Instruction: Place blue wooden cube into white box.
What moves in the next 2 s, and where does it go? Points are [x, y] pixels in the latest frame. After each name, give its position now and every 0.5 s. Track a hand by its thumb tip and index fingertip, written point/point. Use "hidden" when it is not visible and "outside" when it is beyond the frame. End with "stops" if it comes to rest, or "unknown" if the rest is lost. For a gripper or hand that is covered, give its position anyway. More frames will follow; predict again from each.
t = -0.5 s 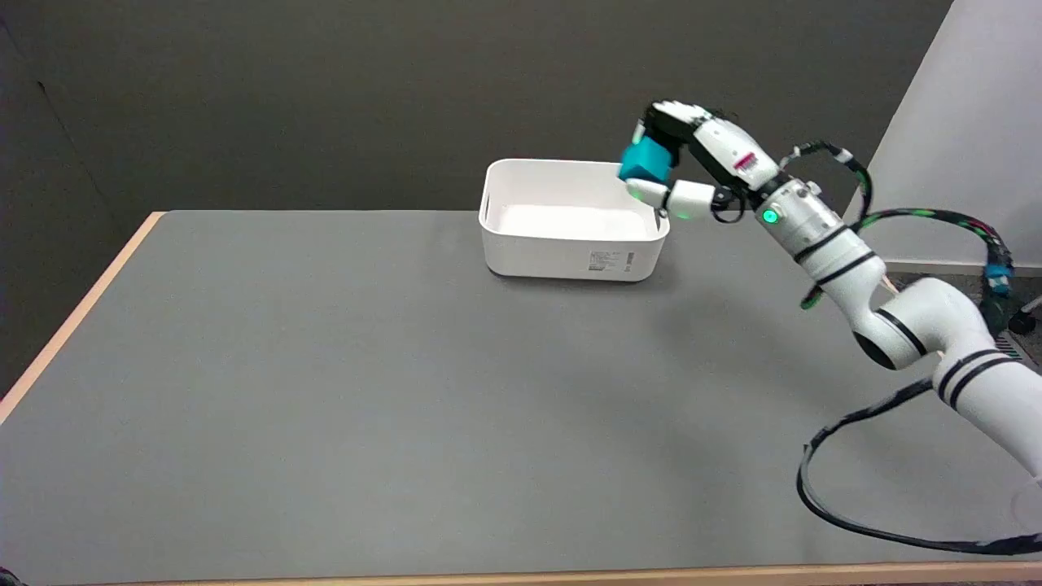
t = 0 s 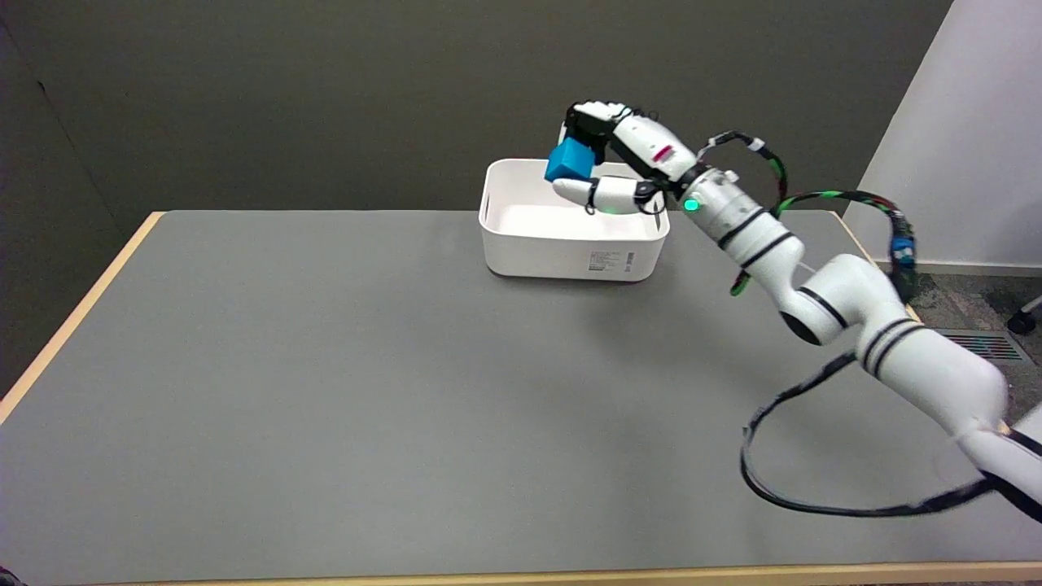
blue wooden cube: [570, 163] [562, 164] [548, 238] stops
five-fingered robot hand: [557, 184]/[570, 138] [545, 182]/[563, 142] [540, 188]/[539, 126] [533, 177]/[537, 121] [576, 143]/[562, 111]

